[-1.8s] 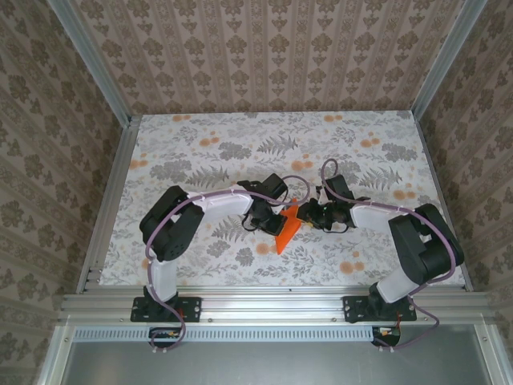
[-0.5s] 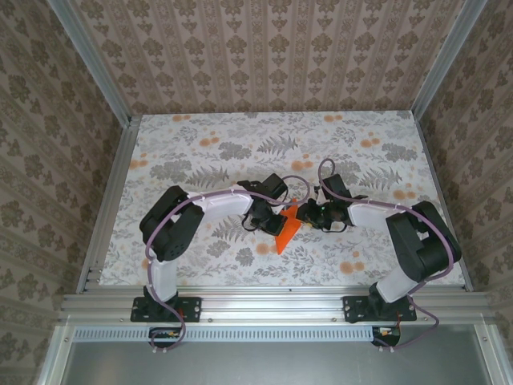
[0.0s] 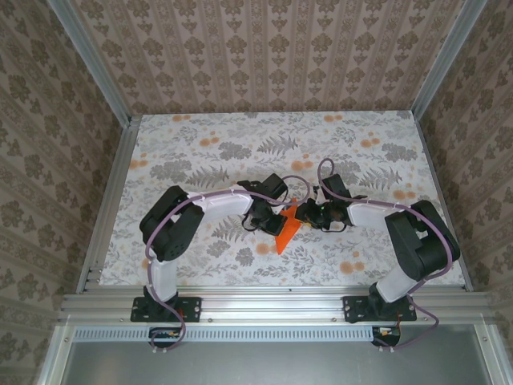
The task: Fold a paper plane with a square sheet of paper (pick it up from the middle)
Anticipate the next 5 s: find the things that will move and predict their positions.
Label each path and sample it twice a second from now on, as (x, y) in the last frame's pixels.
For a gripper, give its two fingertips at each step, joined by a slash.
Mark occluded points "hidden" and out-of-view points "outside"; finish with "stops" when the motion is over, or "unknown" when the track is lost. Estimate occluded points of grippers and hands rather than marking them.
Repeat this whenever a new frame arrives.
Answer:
robot's left gripper: (277, 233)/(277, 233) (277, 233)/(277, 233) (277, 233)/(277, 233) (277, 233)/(277, 233) (277, 233)/(277, 233) (277, 233)/(277, 233) (277, 233)/(277, 233) (275, 233)/(275, 233) (266, 226)/(273, 229) (274, 235)/(285, 242) (277, 237)/(286, 243)
robot's right gripper: (295, 218)/(300, 221) (296, 219)/(302, 223) (296, 219)/(299, 221) (295, 218)/(300, 221) (294, 217)/(299, 220) (293, 215)/(299, 218) (293, 215)/(300, 217) (290, 216)/(296, 218) (288, 222)/(290, 223) (292, 225)/(292, 226) (295, 225)/(295, 225)

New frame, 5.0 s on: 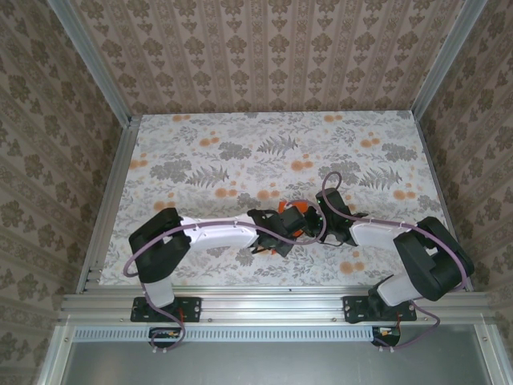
robot's left gripper: (277, 237)/(286, 243) (277, 236)/(287, 243) (277, 238)/(285, 243) (267, 240)/(279, 248) (275, 234)/(282, 239) (275, 236)/(281, 241) (276, 235)/(281, 239) (278, 237)/(279, 237) (274, 238)/(274, 238) (273, 237)/(276, 239) (276, 230)/(280, 232)
robot's right gripper: (295, 225)/(295, 225) (296, 224)/(296, 225) (296, 224)/(297, 225) (294, 218)/(295, 219) (294, 218)/(295, 219) (295, 218)/(295, 219) (295, 217)/(296, 218) (295, 217)/(297, 219) (290, 218)/(296, 223) stops

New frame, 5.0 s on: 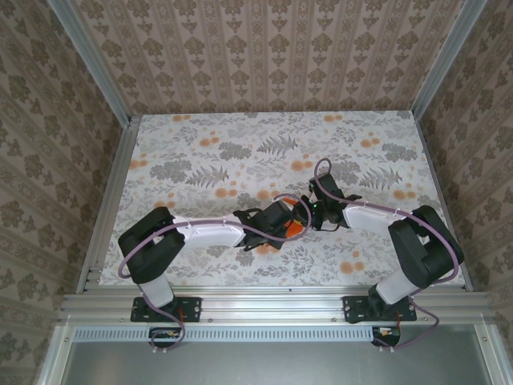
orange folded paper: (289, 220) (288, 220) (288, 220) (288, 220) (287, 219) (279, 217) (277, 217) stops
robot's left gripper: (276, 230)/(280, 232) (275, 229)/(277, 230) (275, 230)/(279, 232) (273, 231)/(278, 233) (276, 233)/(276, 233) (267, 231)/(267, 231) (267, 229)/(267, 229) (266, 225)/(266, 225) (265, 227)/(265, 227) (263, 228)/(266, 228) (265, 229)/(273, 230)

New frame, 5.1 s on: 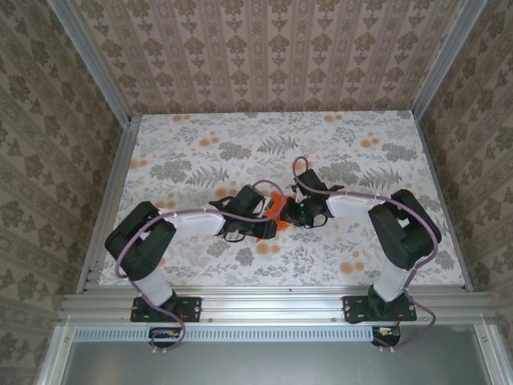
robot's left gripper: (265, 229)/(274, 231) (260, 228)/(268, 232) (262, 227)/(268, 229) (264, 229)/(267, 231) (262, 228)/(267, 230) (261, 228)/(265, 230) (263, 228)/(264, 228) (266, 226)/(266, 226) stops
robot's right gripper: (281, 220)/(283, 221) (279, 218)/(281, 219) (279, 218)/(281, 219) (279, 218)/(281, 219) (279, 218)/(281, 219) (279, 219)/(281, 220) (279, 219)/(282, 220) (276, 213)/(278, 215) (270, 213)/(271, 214) stops

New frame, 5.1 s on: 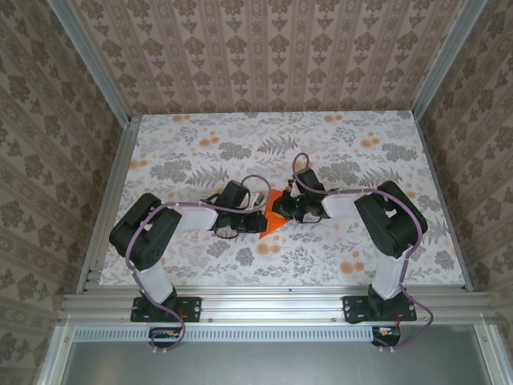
robot's right gripper: (272, 211)/(273, 211) (273, 206)/(275, 208) (273, 207)/(275, 208) (268, 207)/(269, 208) (267, 208)/(268, 209) (267, 208)/(268, 209) (273, 199)/(274, 200) (268, 204)/(269, 205) (267, 209)/(268, 210) stops

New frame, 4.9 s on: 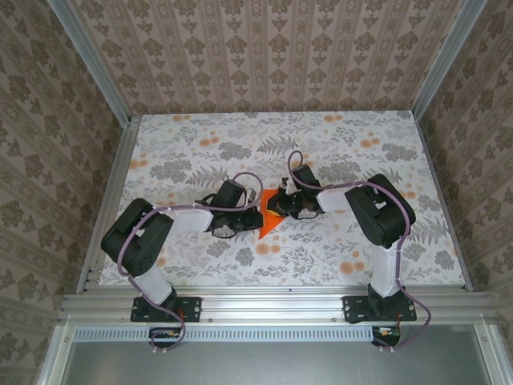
robot's left gripper: (261, 224)/(263, 224) (262, 227)/(264, 227) (264, 232)/(264, 232) (259, 228)/(264, 228) (268, 222)/(270, 222) (269, 227)/(270, 227) (267, 233)/(267, 232) (267, 234)/(268, 234) (267, 241)/(269, 241) (265, 246)/(266, 246) (263, 222)/(264, 222)

